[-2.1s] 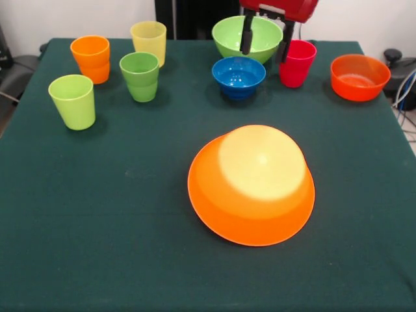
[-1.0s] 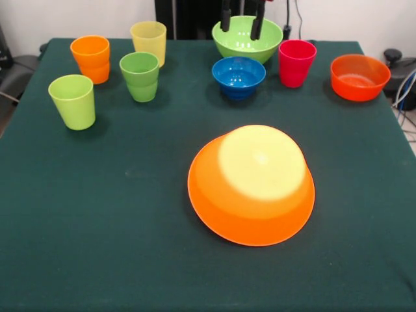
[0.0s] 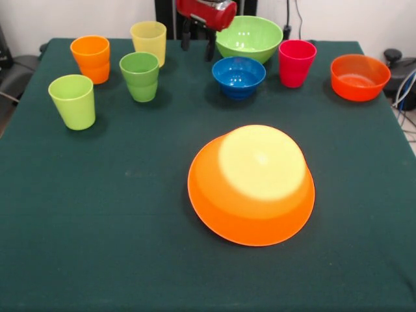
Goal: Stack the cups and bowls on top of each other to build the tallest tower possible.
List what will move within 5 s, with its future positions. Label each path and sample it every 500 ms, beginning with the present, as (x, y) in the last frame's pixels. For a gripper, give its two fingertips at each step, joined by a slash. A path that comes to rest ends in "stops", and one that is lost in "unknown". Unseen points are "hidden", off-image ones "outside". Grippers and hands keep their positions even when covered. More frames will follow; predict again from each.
green bowl: (248, 40) (248, 40) (248, 39) (252, 37) (259, 33) stops
gripper: (207, 60)/(190, 52) (204, 44)/(189, 35) (215, 37)/(200, 28) (225, 59)/(211, 51) (236, 55)/(224, 46) (219, 35)/(208, 24) (201, 35)/(189, 23) (208, 34)/(196, 23) (222, 24)/(210, 12) (239, 29)/(226, 18) (259, 39)/(245, 29)

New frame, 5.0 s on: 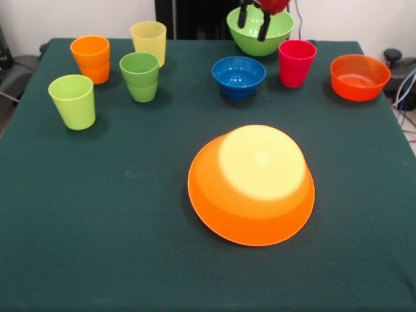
gripper: (259, 39)/(245, 29) (271, 49)/(256, 39) (271, 49)/(257, 39) (275, 47)/(261, 37) (269, 47)/(255, 37) (258, 50)/(245, 40) (258, 44)/(246, 34) (259, 42)/(247, 31) (252, 41)/(241, 31) (254, 39)/(244, 28) (260, 36)/(250, 25)

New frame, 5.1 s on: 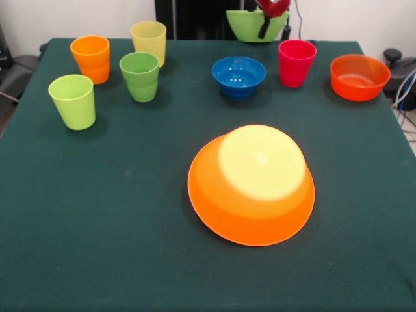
green bowl: (257, 25) (245, 21) (237, 18) (229, 19) (219, 34) (217, 57) (249, 81) (276, 112) (253, 131) (214, 140) (179, 140)
gripper: (259, 36)/(250, 25) (252, 33)/(252, 33) (252, 28)/(252, 28) (246, 23)/(246, 23) (236, 40)/(236, 40) (240, 61)/(240, 61) (287, 84)/(287, 84) (324, 123)/(324, 123) (310, 153)/(310, 153) (257, 165)/(257, 165) (225, 165)/(225, 165)

